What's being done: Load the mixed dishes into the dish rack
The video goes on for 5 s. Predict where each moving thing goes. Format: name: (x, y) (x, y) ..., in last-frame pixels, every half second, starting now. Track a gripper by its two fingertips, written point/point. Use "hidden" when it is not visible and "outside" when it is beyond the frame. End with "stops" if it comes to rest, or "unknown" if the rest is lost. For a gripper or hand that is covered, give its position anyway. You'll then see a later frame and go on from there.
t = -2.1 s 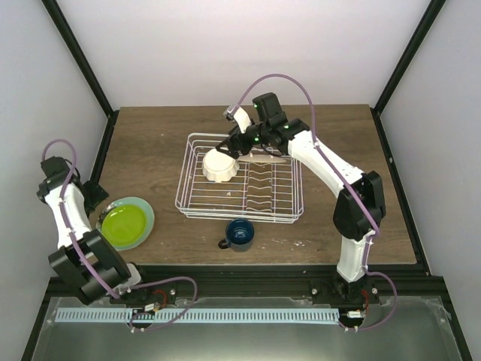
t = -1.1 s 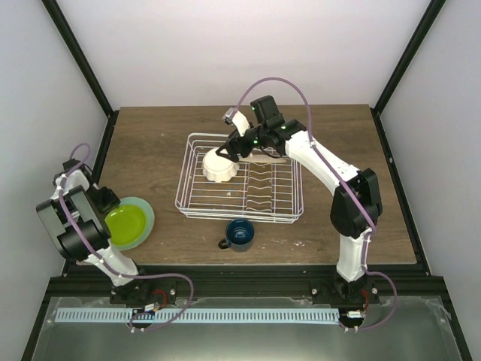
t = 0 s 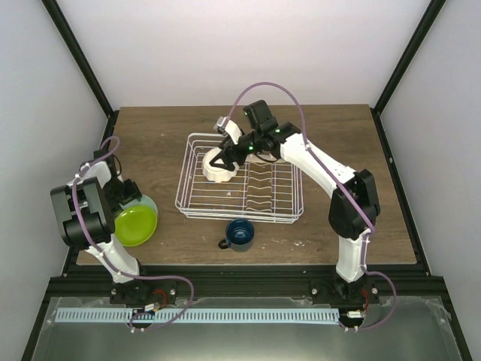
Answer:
lime green plate: (135, 225) (145, 207) (148, 194) (148, 185) (149, 175) (149, 173) (149, 173) (149, 173) (150, 172) (152, 170) (150, 164)
mint plate with flower: (129, 220) (139, 207) (142, 195) (143, 185) (144, 175) (144, 172) stops
robot's left gripper: (123, 209)/(140, 200) (131, 195)/(147, 187) (132, 178)/(148, 170) (138, 162)/(153, 155) (138, 156)/(153, 149) (113, 179)/(128, 167) (126, 188)/(137, 175) (129, 187)/(139, 175) (133, 181)/(138, 172) (135, 180)/(137, 176) (136, 179)/(136, 178)
robot's right gripper: (211, 164)/(220, 148) (213, 164)/(222, 148) (214, 165)/(224, 148) (214, 167)/(225, 151) (215, 168)/(225, 152) (215, 168)/(226, 152) (216, 170)/(227, 153) stops

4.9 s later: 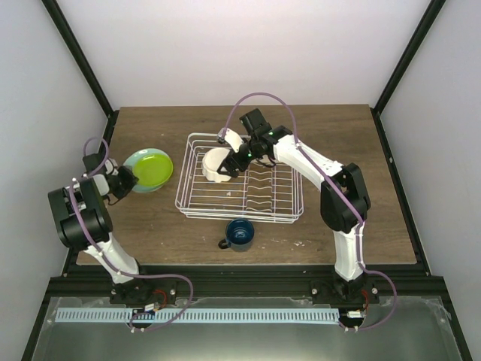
lime green plate: (153, 169) (144, 137) (164, 134) (189, 143) (197, 144) (214, 145) (232, 147) (249, 157) (260, 170) (264, 164) (264, 166)
robot's left gripper: (137, 179)/(137, 179) (113, 129)/(114, 129) (143, 141)/(143, 141) (168, 148)/(169, 147) (177, 147)/(177, 147) (173, 149)/(184, 142) (135, 125)/(152, 114) (139, 132)/(156, 119) stops
robot's right gripper: (218, 172)/(229, 156) (208, 158)/(220, 144) (214, 137)/(220, 133) (206, 148)/(210, 148) (205, 144)/(206, 144) (208, 145)/(209, 145) (237, 129)/(238, 128) (257, 158)/(258, 156) (269, 163)/(270, 161) (273, 153)/(274, 152) (272, 162)/(272, 160)

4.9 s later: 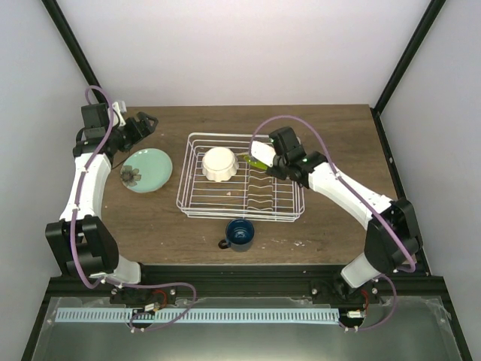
mint plate with flower: (146, 170) (146, 170) (146, 170) (146, 170) (146, 170) (146, 170) (151, 165) (155, 162) (154, 154) (151, 140) (156, 129)
robot's left gripper: (139, 134)/(157, 120) (139, 134)/(157, 121) (139, 140)/(157, 126) (106, 163)/(125, 144) (115, 187)/(130, 167) (126, 193)/(137, 174) (132, 181)/(136, 173) (137, 176)/(138, 175) (140, 172)/(140, 171) (133, 154)/(133, 153) (136, 144)/(136, 143)
robot's right gripper: (271, 158)/(272, 156) (271, 166)/(272, 162) (264, 164)/(266, 157) (257, 143)/(268, 129) (240, 134)/(253, 123) (243, 134)/(255, 126) (244, 136)/(254, 129) (244, 137)/(253, 130) (240, 141)/(249, 134) (231, 145)/(241, 138) (212, 146)/(222, 138)

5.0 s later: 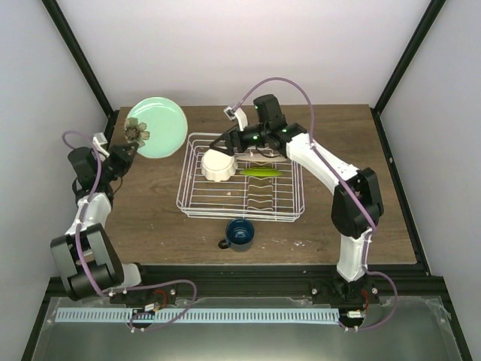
mint plate with flower: (156, 128) (187, 140) (201, 142) (205, 142) (225, 138) (240, 148) (249, 167) (259, 186) (262, 193) (261, 196) (261, 199)
robot's left gripper: (137, 144)/(137, 143) (164, 154)/(165, 153) (179, 152)/(180, 152) (179, 155)/(184, 150) (150, 142)/(160, 132) (138, 143)/(149, 131) (139, 143)/(149, 132) (138, 144)/(149, 133) (143, 146)/(156, 136) (166, 165)/(182, 160) (194, 195)/(211, 197)
robot's right gripper: (211, 146)/(221, 138) (205, 145)/(212, 139) (210, 141)/(213, 140) (211, 142)/(212, 141) (230, 135)/(232, 134) (245, 150)/(246, 146) (266, 175)/(267, 171) (268, 185)/(269, 182) (265, 185)/(267, 174) (254, 189)/(258, 171) (240, 157)/(251, 139)

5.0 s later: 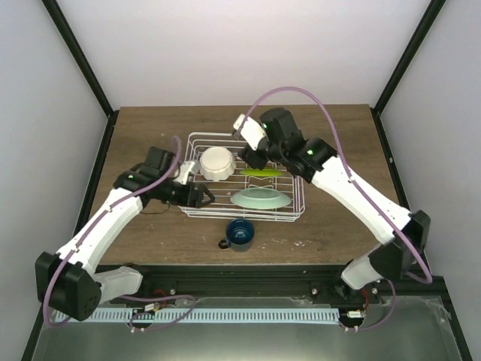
dark blue mug: (239, 235) (239, 235) (239, 235) (242, 234) (243, 232) (234, 225) (227, 193) (231, 145) (239, 126) (243, 125) (246, 126)
robot's left gripper: (197, 198)/(214, 200) (217, 213)/(235, 221) (224, 219)/(240, 229) (232, 222)/(241, 228) (235, 223)/(236, 223) (225, 222)/(226, 223) (200, 182)/(201, 182) (217, 140)/(218, 140) (224, 125)/(225, 125) (230, 125)/(230, 125) (234, 127)/(234, 126)
robot's right gripper: (239, 151)/(251, 134) (264, 105)/(282, 99) (274, 118)/(293, 113) (277, 125)/(295, 118) (276, 125)/(295, 118) (270, 128)/(288, 121) (276, 122)/(288, 123) (267, 143)/(269, 147) (262, 140)/(260, 142) (252, 144)/(249, 147) (249, 143)/(247, 144)

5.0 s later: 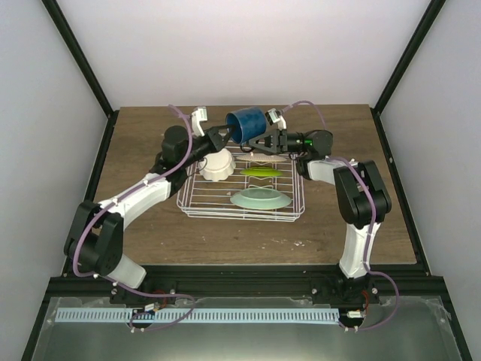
dark blue mug: (246, 126) (246, 126) (244, 127) (233, 121) (219, 160) (214, 173) (211, 184) (210, 184) stops
robot's left gripper: (234, 126)/(234, 126) (233, 126)/(235, 126) (209, 138)/(217, 136) (150, 123)/(169, 119) (146, 136)/(168, 131) (147, 142)/(169, 138) (146, 145)/(168, 141) (146, 147)/(168, 142) (147, 148)/(169, 143) (146, 145)/(169, 140) (139, 147)/(160, 140)
robot's right gripper: (249, 143)/(247, 144) (248, 144)/(247, 144) (248, 145)/(247, 145) (238, 137)/(239, 137) (230, 174)/(232, 173) (226, 184)/(228, 183) (224, 193)/(225, 192) (223, 190)/(225, 189) (222, 191)/(226, 187) (223, 195)/(232, 183) (225, 182)/(244, 162)

